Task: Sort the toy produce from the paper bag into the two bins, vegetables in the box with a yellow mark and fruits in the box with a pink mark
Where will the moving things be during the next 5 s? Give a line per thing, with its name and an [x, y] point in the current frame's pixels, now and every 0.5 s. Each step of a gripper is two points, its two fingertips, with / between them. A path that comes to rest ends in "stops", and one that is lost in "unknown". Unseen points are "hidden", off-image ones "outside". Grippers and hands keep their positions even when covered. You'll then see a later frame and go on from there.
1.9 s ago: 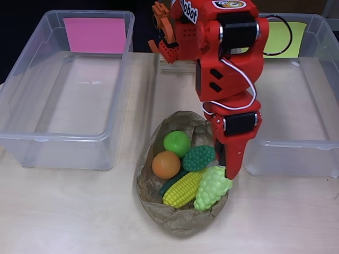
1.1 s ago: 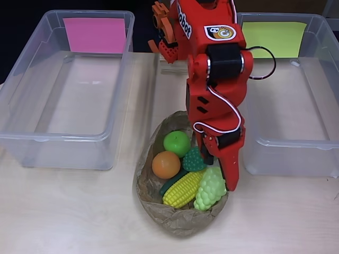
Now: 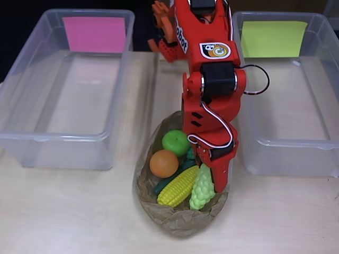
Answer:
light green toy grapes: [204, 186] [155, 113] [96, 49] [81, 53] [86, 98] [84, 91] stops
toy orange: [164, 164] [164, 164] [164, 164] [164, 164] [164, 164] [164, 164] [164, 164] [164, 164] [169, 166] [151, 124] [125, 77]
yellow toy corn: [180, 186] [180, 186] [181, 186] [181, 186] [181, 186] [181, 186] [181, 186] [181, 186] [189, 188] stops
gripper: [199, 169]/[210, 186] [182, 116]/[183, 132] [108, 46]/[94, 47] [92, 50]/[72, 51] [91, 50]/[48, 56] [132, 72]/[98, 80] [196, 142]/[162, 159] [186, 161]/[150, 171] [182, 164]/[156, 173] [181, 149]/[160, 164] [124, 68]/[92, 71]

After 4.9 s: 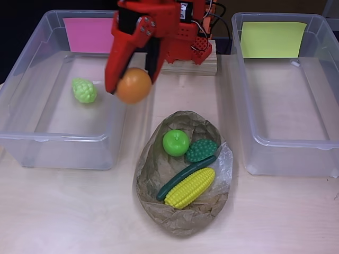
toy orange: [133, 85] [93, 44] [109, 68] [115, 77] [114, 79] stops
green toy apple: [176, 143] [176, 143] [176, 143] [176, 143] [176, 143] [176, 143] [176, 144] [177, 150] [176, 157] [174, 153] [174, 151]
gripper: [141, 84]/[111, 90] [108, 45]/[84, 44] [112, 49]/[83, 52] [90, 38]/[50, 36] [173, 95]/[142, 116] [204, 128]/[175, 151] [189, 134]/[163, 154] [187, 141]/[166, 161] [191, 141]/[171, 163] [185, 149]/[170, 167] [181, 143]/[160, 168]

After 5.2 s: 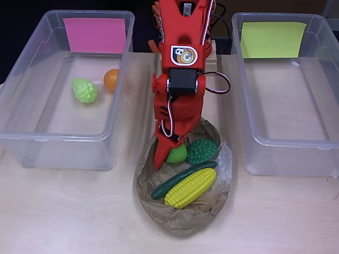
light green toy grapes: [84, 91] [84, 91] [84, 91] [84, 91] [79, 97] [67, 104] [77, 104] stops
green toy apple: [174, 150] [179, 150] [172, 103] [108, 46] [92, 53] [96, 57] [101, 65] [102, 63] [101, 59] stops
yellow toy corn: [190, 188] [190, 188] [190, 188] [190, 188] [190, 188] [190, 188] [190, 188] [190, 189] [191, 190] [191, 182] [193, 163]
dark green toy cucumber: [183, 177] [183, 177] [183, 177] [183, 177] [183, 177] [183, 177] [183, 177] [182, 175] [180, 173] stops
gripper: [181, 142]/[160, 166] [182, 147]/[169, 163] [174, 105]/[154, 120] [101, 35]/[67, 33] [98, 38]/[65, 40] [88, 29]/[47, 25] [149, 82]/[115, 89] [185, 146]/[177, 171] [191, 168]/[191, 194] [199, 185]/[200, 205] [200, 182]/[200, 195]

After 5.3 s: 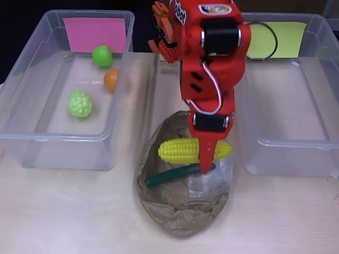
yellow toy corn: [194, 151] [275, 62] [291, 28] [288, 56] [286, 78] stops
dark green toy cucumber: [180, 173] [180, 173] [180, 173] [180, 173] [180, 173] [180, 173] [180, 173] [180, 173] [181, 174] [188, 169] [236, 123]
gripper: [207, 154]/[206, 167] [290, 73]/[283, 82] [306, 40]/[292, 46] [315, 49]/[285, 60] [325, 51]/[299, 68] [281, 98]/[299, 115] [189, 134]/[187, 167] [178, 154]/[177, 182] [174, 171]/[172, 183] [180, 169]/[179, 172] [228, 127]/[227, 129]

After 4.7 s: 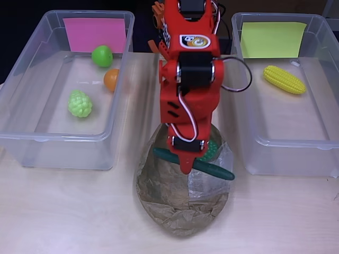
dark green toy cucumber: [194, 164] [264, 96] [282, 60] [274, 59] [264, 85] stops
gripper: [190, 161]/[189, 164] [261, 98]/[260, 101] [287, 56]/[284, 57] [278, 62]/[273, 63] [287, 66]/[271, 70] [335, 70]/[326, 85] [218, 112]/[198, 127] [189, 150]/[167, 145] [202, 165]/[190, 150] [209, 167]/[193, 146] [203, 153]/[198, 149]

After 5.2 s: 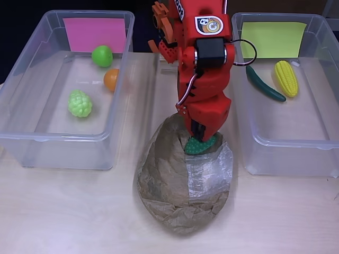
dark green bumpy toy vegetable: [200, 143] [200, 147] [200, 150] [200, 153] [186, 141] [181, 120] [217, 73] [274, 72] [270, 85] [265, 98] [262, 106]
gripper: [196, 141]/[196, 141] [198, 144]/[181, 136] [220, 162]/[193, 144] [208, 165]/[181, 148] [205, 170]/[180, 162] [182, 132]/[154, 128] [242, 77]/[211, 75] [294, 78]/[269, 77] [305, 75]/[270, 71] [277, 76]/[270, 77] [195, 113]/[195, 113]

